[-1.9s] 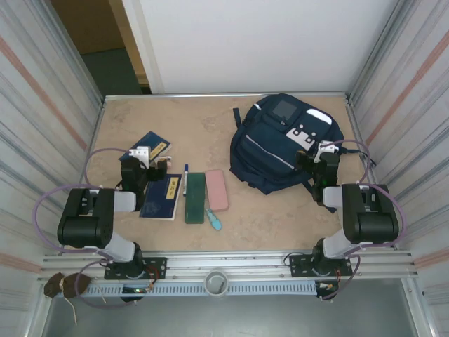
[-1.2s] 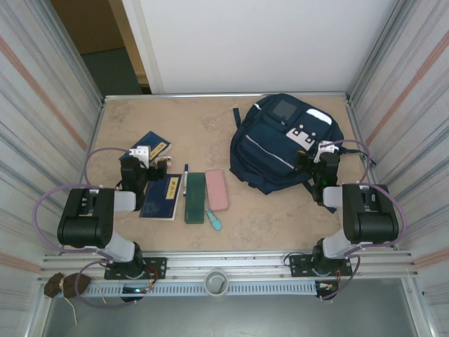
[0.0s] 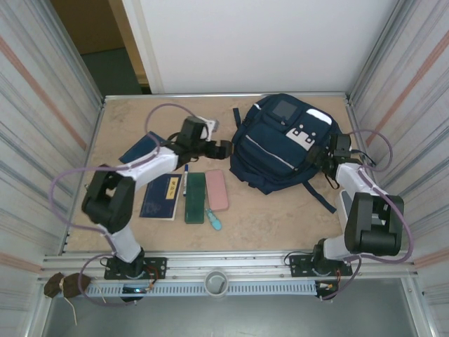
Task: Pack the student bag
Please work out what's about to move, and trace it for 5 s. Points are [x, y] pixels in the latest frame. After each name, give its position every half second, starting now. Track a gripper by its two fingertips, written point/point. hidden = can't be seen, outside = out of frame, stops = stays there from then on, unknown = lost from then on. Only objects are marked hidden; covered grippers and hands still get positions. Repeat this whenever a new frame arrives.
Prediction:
navy backpack: [283, 143] [283, 143] [264, 140] [254, 136] [245, 132] [236, 130] [228, 130] [226, 129] [228, 129] [236, 128] [245, 127]
robot's left gripper: [210, 144]/[230, 148] [232, 156]/[244, 156] [219, 141]/[220, 141] [206, 124]/[207, 124] [182, 108]/[190, 105] [199, 147]/[213, 151] [227, 158]/[238, 165] [234, 146]/[242, 150] [239, 143]/[239, 143] [224, 148]/[225, 148] [224, 151]/[225, 151]
robot's right gripper: [313, 157]/[332, 169] [309, 163]/[317, 169] [284, 159]/[289, 162] [288, 156]/[299, 167] [273, 151]/[274, 151] [254, 136]/[254, 137] [245, 130]/[245, 130] [245, 128]/[246, 129] [246, 129]/[246, 129] [263, 134]/[263, 135] [277, 135]/[277, 135]

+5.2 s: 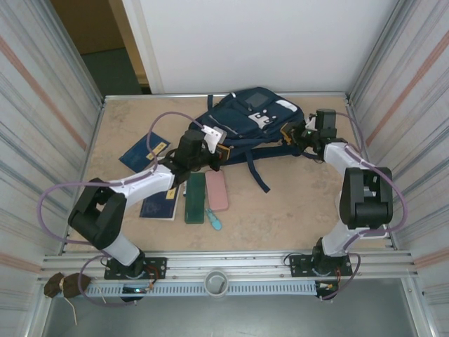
navy backpack: [247, 126] [241, 126] [241, 126] [243, 126] [243, 127] [247, 128] [255, 130] [257, 131] [257, 132] [257, 134] [257, 138]
robot's left gripper: [227, 150]/[228, 151] [225, 162]/[225, 162] [224, 165]/[225, 165] [226, 161]/[226, 161] [234, 163]/[234, 164] [226, 162]/[227, 162] [212, 157]/[212, 157] [222, 151]/[223, 151] [222, 152]/[223, 152] [213, 151]/[213, 151] [207, 149]/[208, 149]
robot's right gripper: [282, 129]/[284, 133] [275, 143]/[284, 154] [244, 155]/[250, 161] [254, 151]/[255, 152] [253, 151]/[253, 151] [258, 153]/[259, 153] [269, 151]/[269, 151] [259, 139]/[275, 139] [237, 151]/[248, 146] [250, 152]/[250, 152] [256, 150]/[267, 146]

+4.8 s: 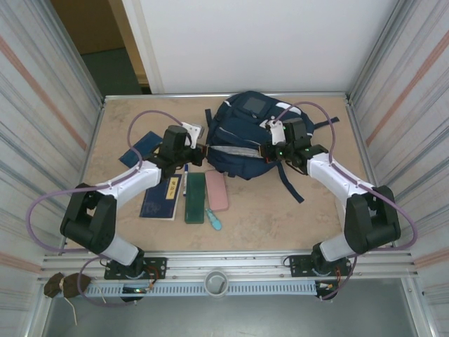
navy backpack: [257, 135] [257, 142] [257, 143] [258, 146] [256, 149] [253, 150] [251, 150] [250, 149] [252, 147] [253, 145] [253, 141]
robot's left gripper: [204, 148]/[205, 148] [215, 152]/[216, 152] [212, 153]/[213, 153] [204, 150]/[204, 150] [213, 153]/[213, 153] [213, 154]/[214, 154] [204, 153]/[205, 153] [203, 152]/[204, 152] [203, 152]/[204, 152] [200, 141]/[200, 141] [194, 136]/[200, 136]
robot's right gripper: [262, 148]/[262, 148] [232, 152]/[247, 142] [236, 151]/[236, 151] [258, 146]/[258, 146] [236, 151]/[248, 143] [226, 161]/[229, 159] [252, 156]/[252, 156] [233, 173]/[244, 163] [243, 167]/[243, 167] [253, 162]/[253, 162] [250, 152]/[250, 152]

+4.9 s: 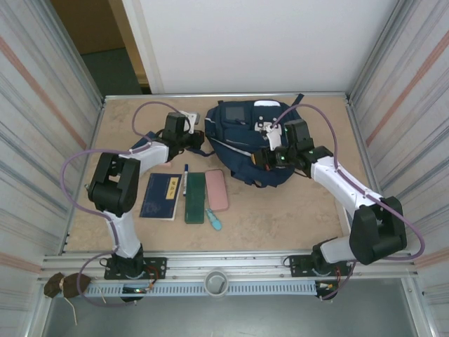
large blue book with yellow label: [161, 196] [161, 196] [161, 196] [161, 196] [161, 196] [161, 196] [161, 196] [161, 196] [167, 194] [173, 196] [174, 196]
dark green pencil case: [195, 198] [195, 198] [195, 198] [195, 198] [195, 198] [195, 198] [195, 198] [195, 197] [197, 194] [202, 196] [204, 194]
robot's left gripper: [200, 135]/[202, 135] [186, 151]/[199, 150] [205, 170]/[220, 171] [199, 173]/[215, 174] [188, 177]/[206, 178] [153, 175]/[173, 170] [142, 191]/[162, 182] [141, 198]/[157, 186] [150, 197]/[162, 188] [152, 198]/[164, 189] [151, 201]/[164, 191]
robot's right gripper: [252, 157]/[252, 157] [240, 155]/[242, 154] [239, 162]/[249, 157] [245, 162]/[245, 162] [250, 138]/[250, 138] [254, 122]/[254, 122] [223, 160]/[240, 155] [168, 206]/[182, 200] [179, 196]/[193, 193] [177, 203]/[192, 197] [182, 198]/[197, 193]

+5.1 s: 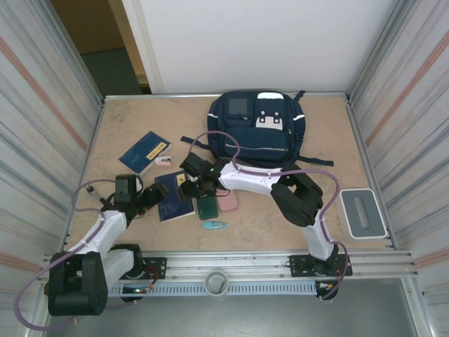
large blue book with yellow label: [174, 196] [174, 196] [174, 196] [173, 196] [171, 196] [169, 196] [169, 191] [181, 172] [193, 153] [215, 137] [261, 123]
robot's left gripper: [151, 201]/[164, 191] [150, 199]/[164, 189] [150, 199]/[162, 191] [149, 200]/[160, 192] [151, 199]/[159, 193] [152, 198]/[158, 193] [149, 196]/[155, 191] [147, 178]/[158, 167] [180, 162]/[182, 160] [210, 146]/[210, 146] [222, 134]/[226, 134]
robot's right gripper: [185, 196]/[200, 192] [183, 197]/[197, 192] [181, 197]/[193, 193] [176, 196]/[189, 193] [173, 196]/[188, 192] [173, 196]/[186, 193] [176, 190]/[177, 190] [182, 168]/[183, 168] [199, 151]/[200, 151] [229, 146]/[239, 148] [255, 136]/[256, 136]

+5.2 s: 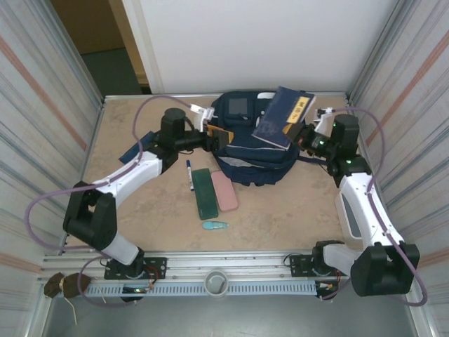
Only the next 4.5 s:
large blue book with yellow label: [284, 118] [299, 128] [299, 139] [293, 150] [274, 154] [270, 135] [267, 127] hidden hidden hidden
small blue book with yellow label: [145, 153] [145, 153] [145, 153] [145, 153] [145, 153] [145, 153] [145, 153] [145, 153] [146, 153] [152, 159]
small pink stapler: hidden [163, 161] hidden hidden [163, 161] [163, 161] [163, 161] [163, 161] [163, 161] [173, 164]
robot's left gripper: [224, 132]/[233, 136] [231, 139]/[238, 153] [244, 149]/[247, 164] [248, 141]/[248, 142] [245, 121]/[245, 121] [248, 118]/[248, 119] [249, 118]/[250, 118] [227, 127]/[238, 132] [136, 147]/[150, 138] [152, 165]/[164, 156]
robot's right gripper: [284, 129]/[285, 130] [298, 140]/[299, 141] [296, 149]/[297, 149] [303, 164]/[305, 165] [276, 172]/[277, 172] [264, 138]/[264, 139] [265, 134]/[274, 140] [270, 147]/[283, 150] [228, 158]/[242, 157] [229, 160]/[243, 159]

